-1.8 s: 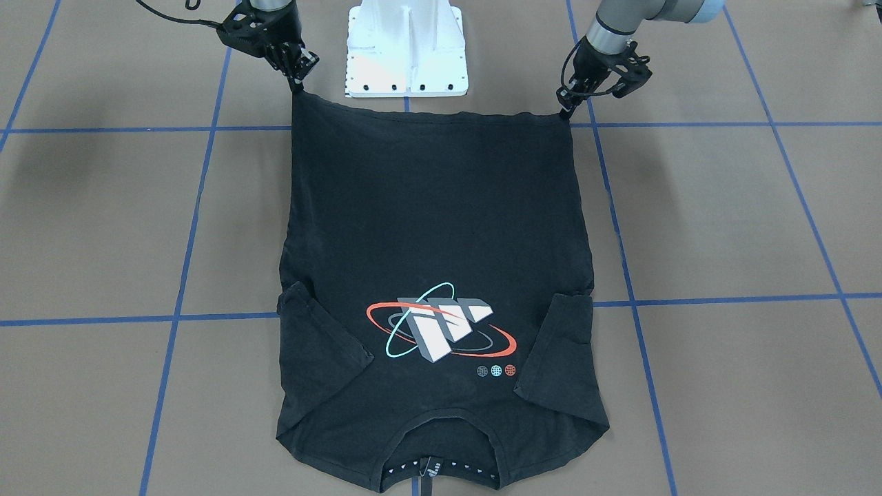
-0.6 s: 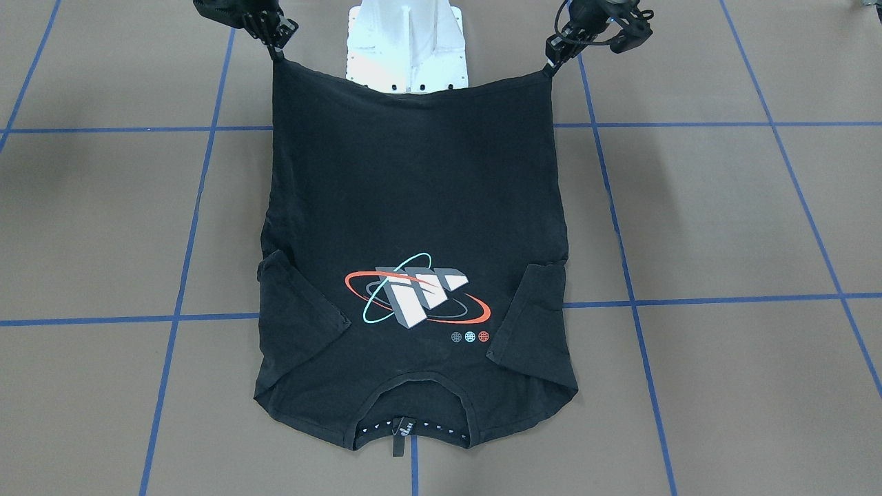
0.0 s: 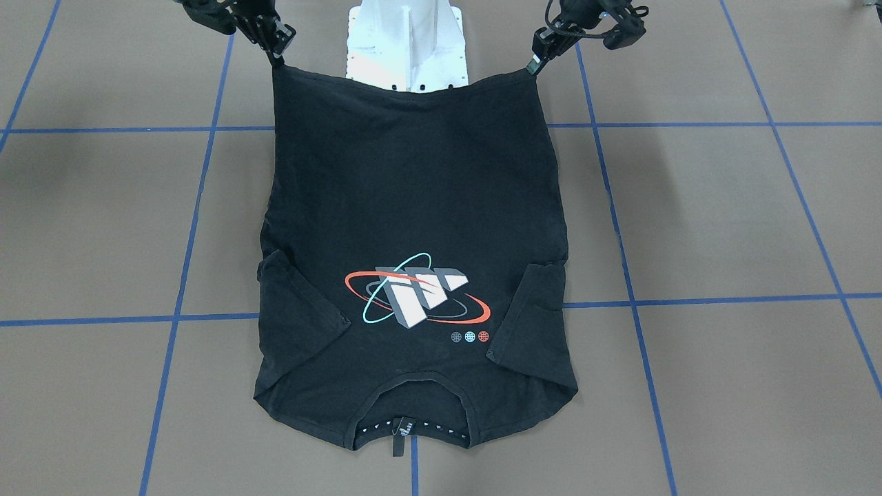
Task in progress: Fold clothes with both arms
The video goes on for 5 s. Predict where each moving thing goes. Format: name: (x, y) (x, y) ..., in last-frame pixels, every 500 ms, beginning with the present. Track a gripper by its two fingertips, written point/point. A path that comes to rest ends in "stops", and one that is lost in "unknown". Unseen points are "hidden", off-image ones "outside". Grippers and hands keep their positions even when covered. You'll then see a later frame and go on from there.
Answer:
black printed T-shirt: (415, 262) (415, 284) (415, 302) (414, 309) (413, 316) (414, 318) stops
robot's left gripper: (530, 75)/(530, 75) (548, 122)/(547, 122) (578, 175)/(577, 176) (583, 217)/(583, 217) (591, 249)/(590, 249) (599, 258)/(598, 258) (603, 248)/(603, 248) (612, 268)/(611, 268) (608, 294)/(608, 295) (605, 322)/(604, 322) (602, 345)/(599, 346)
robot's right gripper: (279, 67)/(279, 67) (279, 110)/(278, 110) (248, 168)/(247, 167) (222, 211)/(221, 210) (213, 251)/(212, 250) (224, 273)/(223, 272) (220, 259)/(219, 258) (209, 272)/(208, 271) (218, 300)/(218, 299) (221, 313)/(220, 313) (224, 329)/(224, 328)

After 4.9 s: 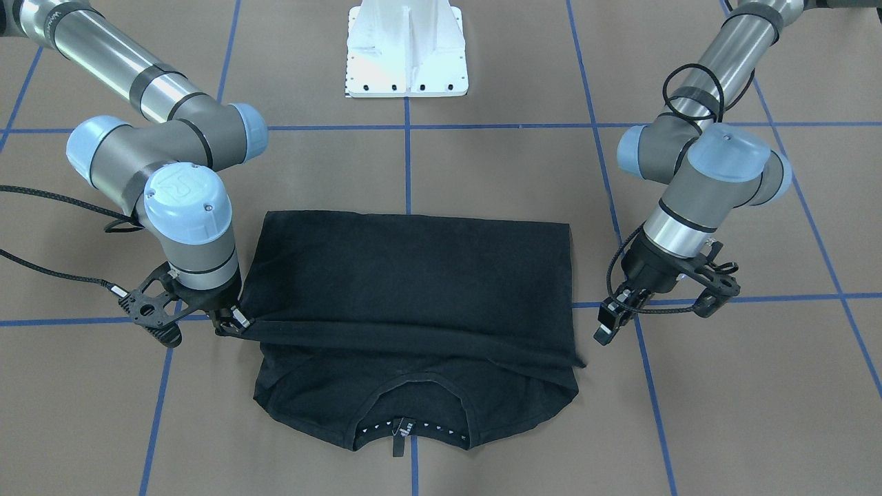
robot's left gripper: (601, 341)/(600, 342) (611, 359)/(606, 362) (620, 357)/(605, 366) (617, 347)/(602, 356) (620, 342)/(605, 350) (620, 340)/(604, 349) (620, 340)/(604, 348) (622, 340)/(606, 348) (625, 340)/(609, 348) (630, 337)/(614, 345) (632, 334)/(616, 342)
robot's right gripper: (224, 326)/(223, 326) (227, 337)/(226, 336) (256, 349)/(231, 328) (251, 290)/(214, 259) (257, 250)/(231, 224) (272, 232)/(250, 210) (280, 226)/(260, 208) (282, 226)/(264, 209) (278, 223)/(271, 216) stops

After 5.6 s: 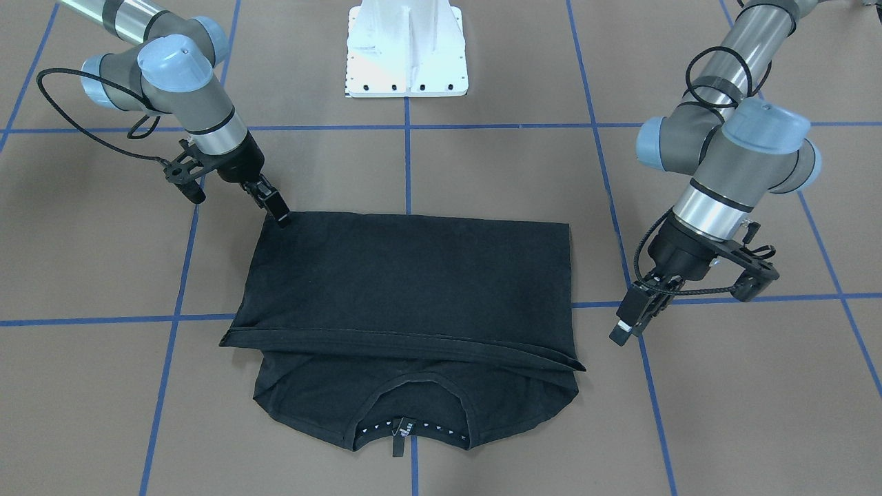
black printed T-shirt: (413, 324) (413, 324) (413, 324) (413, 324) (408, 317) (394, 299) (381, 261) (372, 228) stops
robot's left gripper: (631, 333)/(616, 342) (631, 333)/(616, 341) (632, 333)/(617, 341) (633, 333)/(618, 342) (635, 331)/(620, 339) (632, 326)/(617, 333) (618, 291)/(602, 295) (610, 250)/(593, 252) (593, 235)/(573, 240) (568, 231)/(547, 238) (566, 233)/(545, 241)
robot's right gripper: (286, 225)/(267, 208) (286, 226)/(268, 209) (282, 223)/(274, 215) (276, 221)/(276, 221) (269, 215)/(269, 215) (260, 176)/(260, 176) (299, 101)/(299, 101) (322, 52)/(321, 51) (329, 74)/(304, 57) (321, 114)/(294, 92) (315, 130)/(290, 106)

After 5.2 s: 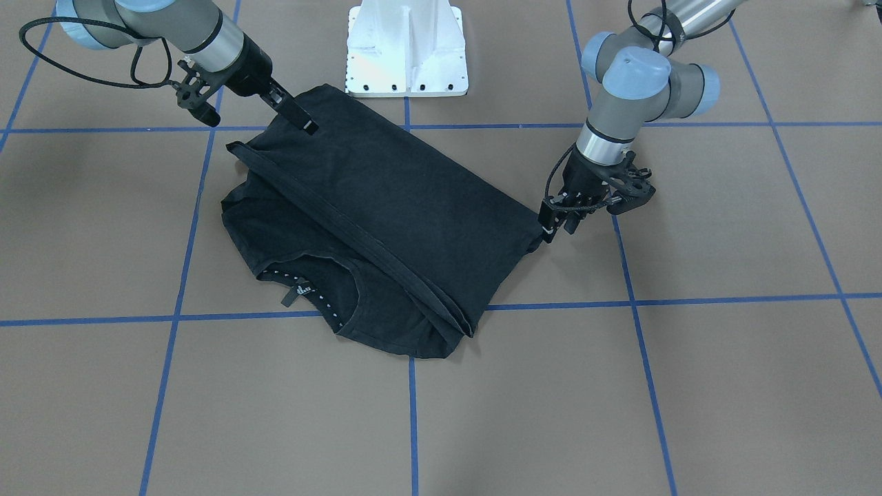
black printed T-shirt: (373, 229) (373, 229) (374, 229) (374, 232) (375, 234) (378, 244) (392, 281) (401, 303) (405, 312) (410, 322) (411, 324)
robot's left gripper: (567, 233)/(545, 241) (562, 230)/(541, 238) (559, 230)/(539, 238) (554, 231)/(541, 236) (544, 231)/(544, 231) (549, 271)/(549, 271) (540, 379)/(539, 379) (525, 448)/(525, 448) (545, 464)/(544, 465) (562, 407)/(518, 417) (606, 308)/(559, 313)
robot's right gripper: (315, 131)/(290, 107) (314, 133)/(289, 109) (313, 135)/(288, 111) (313, 137)/(288, 112) (312, 138)/(287, 113) (307, 141)/(283, 116) (304, 148)/(281, 123) (302, 154)/(279, 130) (313, 169)/(289, 146) (343, 166)/(312, 144) (356, 143)/(311, 137)

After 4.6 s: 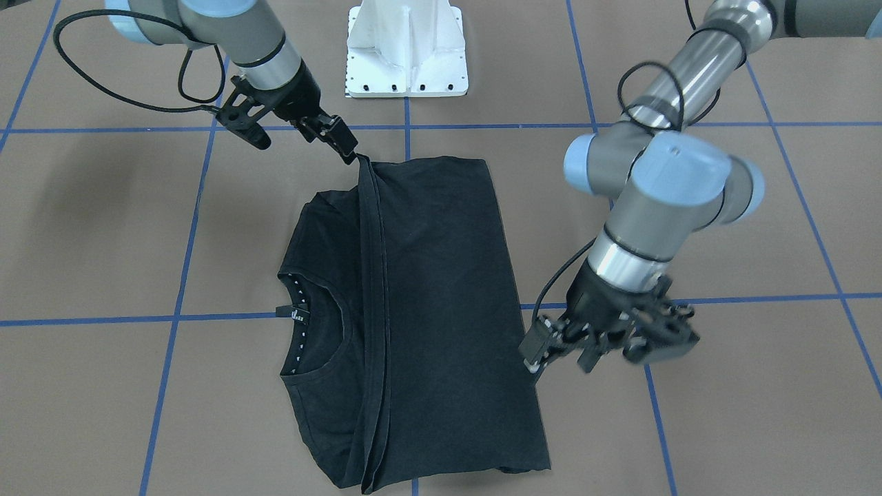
black printed T-shirt: (411, 324) (411, 324) (411, 324) (411, 324) (411, 324) (411, 324) (411, 324) (406, 318) (398, 308) (390, 297) (386, 292)
robot's left gripper: (579, 375)/(528, 385) (610, 302)/(564, 307) (619, 296)/(575, 303) (617, 295)/(575, 304) (614, 295)/(572, 304) (612, 295)/(570, 304) (611, 295)/(569, 305) (607, 294)/(566, 304) (599, 289)/(559, 300) stops
robot's right gripper: (350, 161)/(315, 141) (357, 136)/(312, 135) (367, 137)/(332, 146) (386, 159)/(360, 168) (386, 163)/(363, 171) (380, 161)/(361, 168) (369, 164)/(366, 166) (345, 160)/(344, 160) (300, 139)/(299, 139) (279, 143)/(266, 143) (297, 147)/(261, 147)

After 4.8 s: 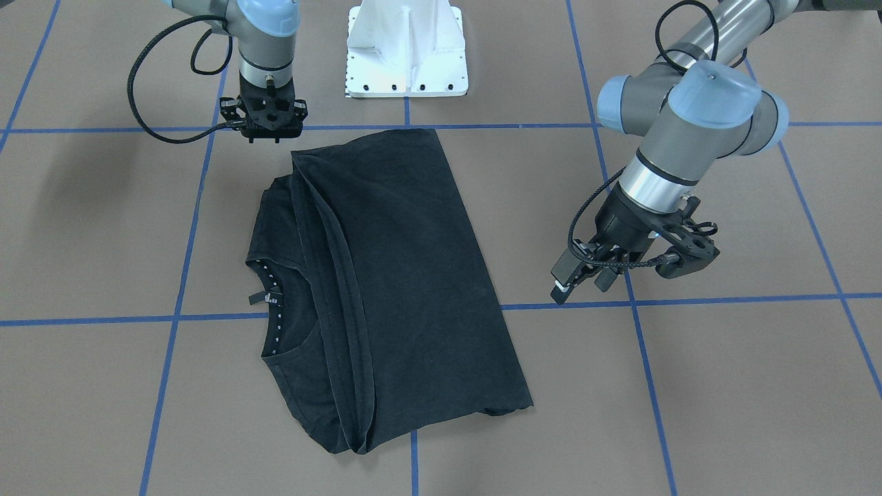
robot's right gripper: (276, 141)/(254, 141) (330, 165)/(281, 165) (350, 200)/(303, 203) (334, 208)/(286, 212) (294, 214)/(245, 220) (276, 211)/(226, 220) (337, 219)/(288, 225) (346, 224)/(298, 230) (332, 230)/(285, 235) (302, 233)/(253, 239) (279, 233)/(228, 241)

